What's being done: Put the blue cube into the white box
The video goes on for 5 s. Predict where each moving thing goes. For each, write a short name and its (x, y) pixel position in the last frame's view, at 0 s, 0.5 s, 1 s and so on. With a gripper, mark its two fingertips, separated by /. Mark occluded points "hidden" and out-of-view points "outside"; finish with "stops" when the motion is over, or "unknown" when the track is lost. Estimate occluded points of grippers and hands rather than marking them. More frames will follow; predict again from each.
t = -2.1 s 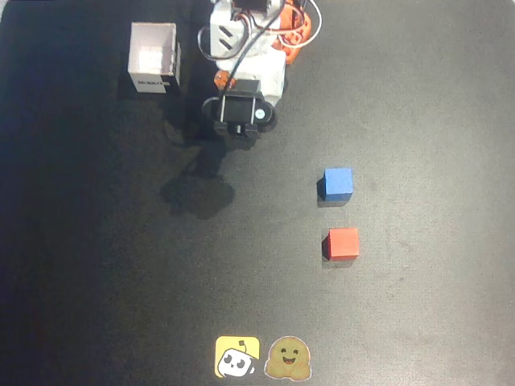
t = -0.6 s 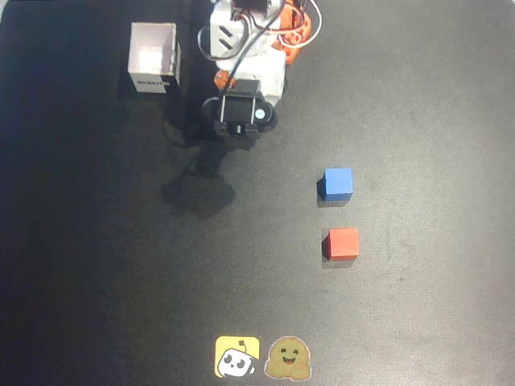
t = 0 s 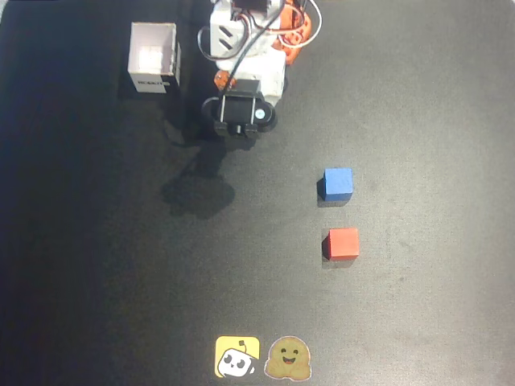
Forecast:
gripper: (252, 133)/(252, 133) (249, 139)/(249, 139) (292, 169)/(292, 169) (331, 189)/(326, 189) (347, 193)/(323, 195) (352, 187)/(319, 190) (358, 177)/(318, 181) (363, 174)/(322, 177) (362, 177)/(320, 179) (365, 181)/(323, 183) (364, 190)/(343, 190)

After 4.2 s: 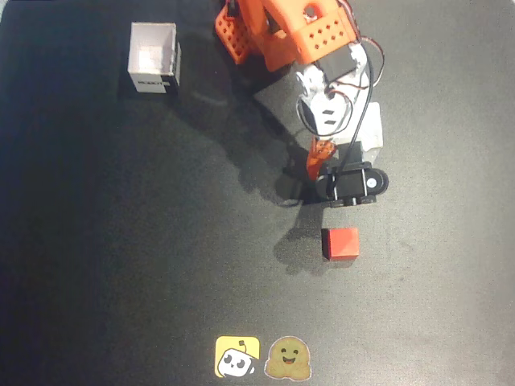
blue cube: hidden hidden hidden (319, 171) hidden hidden (151, 47) (149, 36) (157, 55) hidden hidden
gripper: (363, 177)/(321, 179) (364, 188)/(323, 190) (363, 190)/(342, 190) (321, 178)/(300, 177) (243, 148)/(221, 144) (172, 97)/(153, 86) (157, 61)/(140, 47) (151, 54)/(135, 39) (151, 59)/(131, 42) (148, 62)/(148, 61) (174, 97)/(174, 97)

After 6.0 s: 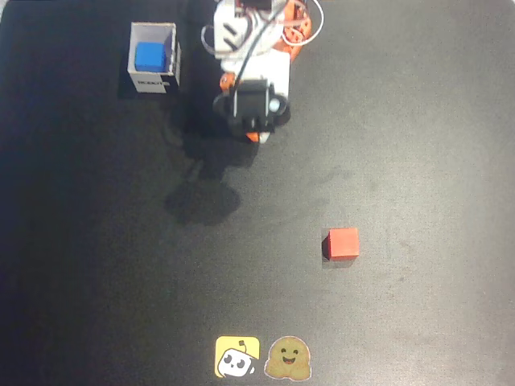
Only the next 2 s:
gripper: (258, 144)/(258, 144) (258, 134)/(258, 134) stops

